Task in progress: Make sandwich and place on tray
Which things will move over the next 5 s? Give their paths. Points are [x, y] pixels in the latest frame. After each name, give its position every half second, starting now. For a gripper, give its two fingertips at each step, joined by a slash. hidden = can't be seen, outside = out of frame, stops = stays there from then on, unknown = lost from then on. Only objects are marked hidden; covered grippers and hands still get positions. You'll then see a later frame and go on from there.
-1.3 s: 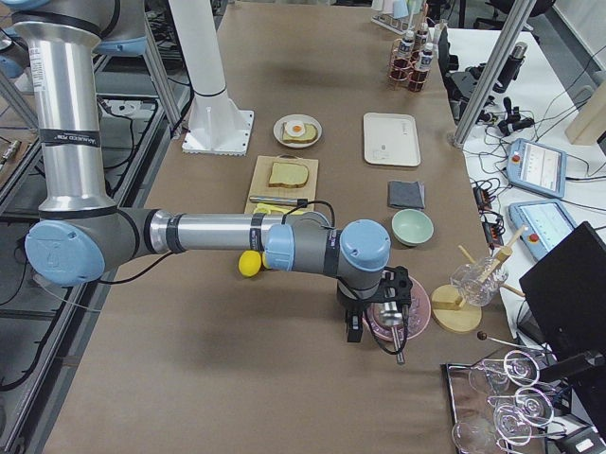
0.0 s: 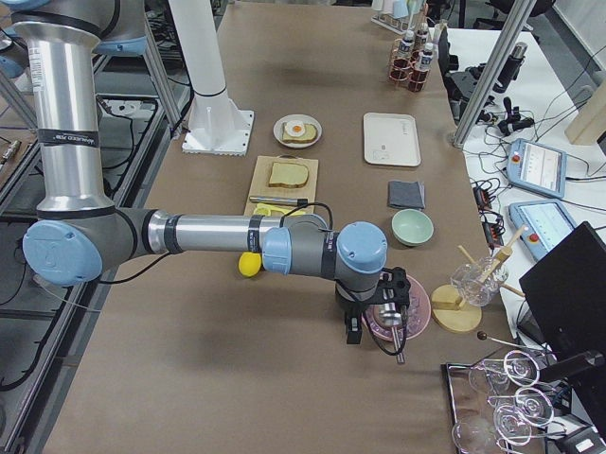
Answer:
robot's left gripper: outside outside outside outside outside outside outside outside/[352, 1] [350, 17]/[352, 21] [351, 26]/[352, 31] [351, 30]/[353, 34]
robot's right gripper: [350, 298]/[352, 334] [350, 300]/[352, 336] [349, 300]/[352, 336] [350, 296]/[354, 332] [350, 296]/[353, 332] [349, 296]/[353, 332] [350, 283]/[354, 318] [351, 248]/[357, 280] [348, 200]/[350, 227] [330, 178]/[331, 202] [308, 162]/[308, 185]

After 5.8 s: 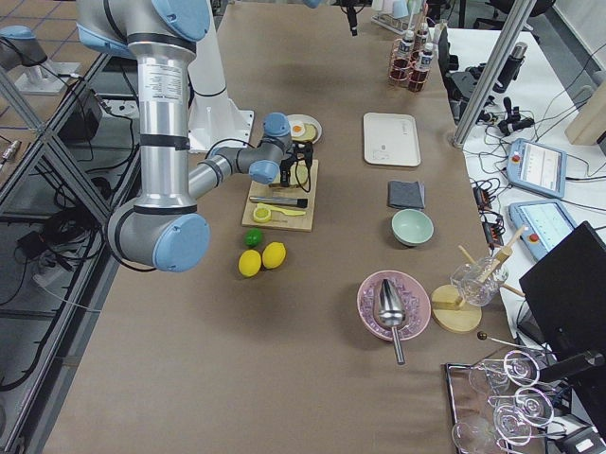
plain bread slice: [289, 175] [289, 175] [289, 175] [292, 165] [297, 150] [302, 135] [301, 129] stops
robot's right gripper: [289, 168]/[288, 185] [284, 173]/[283, 189] [283, 177]/[282, 188] [285, 176]/[284, 178] [287, 159]/[286, 161] [294, 137]/[294, 139] [295, 125]/[295, 127] [296, 125]/[296, 126] [294, 128]/[294, 129] [295, 123]/[295, 133] [305, 114]/[304, 134]

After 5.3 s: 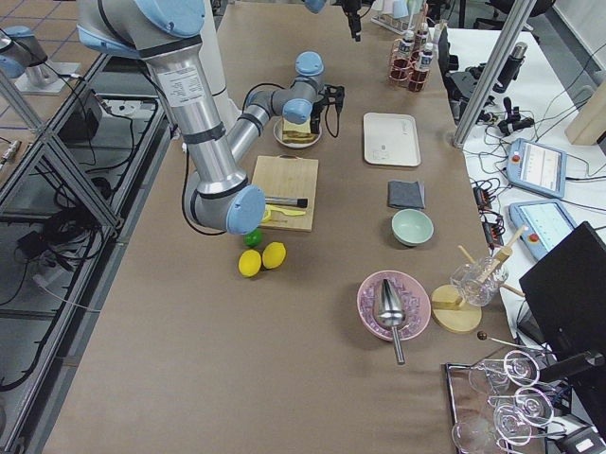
robot's left gripper: [354, 37]/[357, 40] [345, 60]/[348, 63] [337, 72]/[339, 76] [328, 80]/[331, 85] [315, 93]/[317, 98] [306, 104]/[307, 108] [299, 110]/[299, 114] [296, 114]/[295, 116] stops
robot's right gripper: [318, 112]/[316, 133] [328, 116]/[323, 137] [335, 124]/[329, 145] [340, 121]/[333, 142] stops

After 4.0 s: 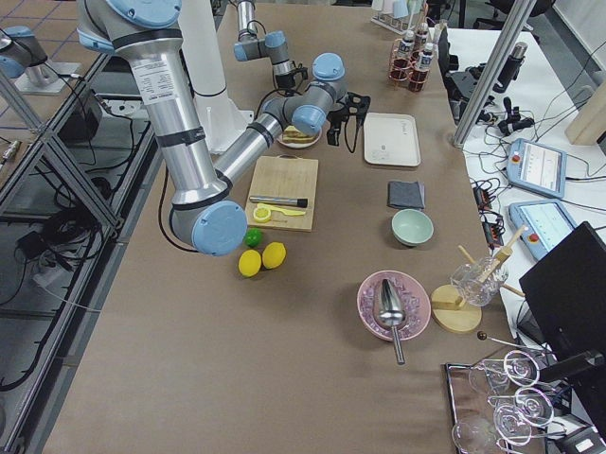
plain bread slice: [298, 128] [297, 128] [296, 129] [315, 121] [340, 114] [364, 121] [387, 127] [394, 129] stops
round white plate: [297, 131] [296, 132] [295, 132] [314, 125] [339, 118] [363, 126] [386, 133] [392, 135] stops
bread slice with fried egg: [299, 132] [298, 133] [297, 134] [315, 127] [340, 120] [363, 127] [387, 134] [392, 136] stops
robot's left gripper: [295, 115]/[295, 117] [295, 117]/[295, 119] [296, 117]/[296, 117] [305, 110]/[305, 110] [329, 102]/[329, 102] [353, 111]/[353, 111] [374, 120]/[374, 120] [380, 122]/[381, 122] stops

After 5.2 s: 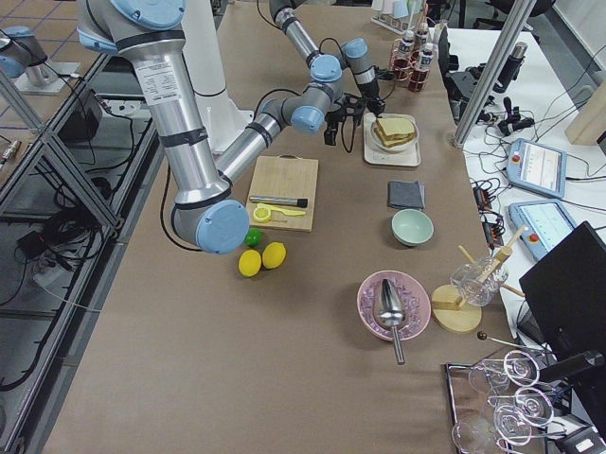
robot's left gripper: [379, 118]/[379, 119] [372, 109]/[382, 112] [365, 88]/[376, 90] [357, 66]/[364, 69] [356, 31]/[360, 39] [355, 1]/[355, 9] outside outside outside outside outside
robot's right gripper: [340, 122]/[333, 144] [342, 121]/[335, 143] [348, 129]/[341, 151] [352, 159]/[350, 179] [348, 207]/[351, 229] [346, 255]/[352, 283] [333, 285]/[337, 319] [330, 291]/[332, 326] stops

